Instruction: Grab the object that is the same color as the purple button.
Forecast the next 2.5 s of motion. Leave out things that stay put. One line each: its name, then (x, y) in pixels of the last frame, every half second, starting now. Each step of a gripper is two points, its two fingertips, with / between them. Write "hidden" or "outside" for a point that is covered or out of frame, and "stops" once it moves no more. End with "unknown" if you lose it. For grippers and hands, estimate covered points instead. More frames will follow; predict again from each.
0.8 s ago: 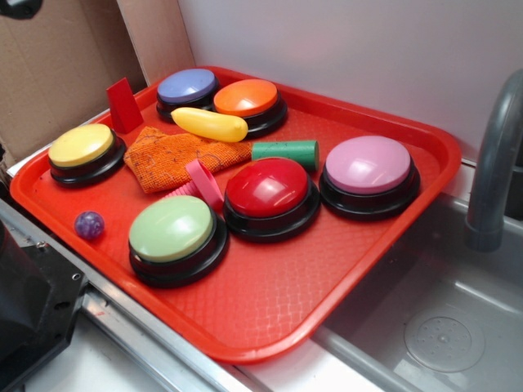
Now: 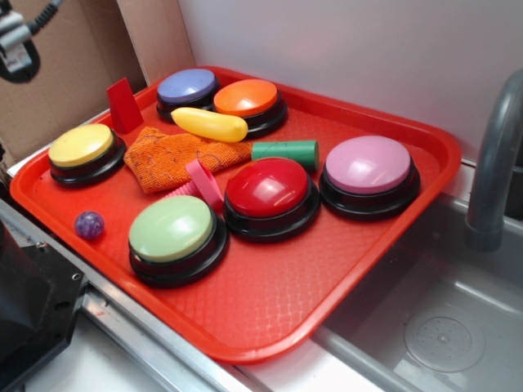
robot's right gripper: outside/(30, 75) (34, 134)/(60, 156) (64, 187)/(89, 212) (79, 211)/(107, 237) (83, 223)/(103, 240) (77, 190)/(101, 199)

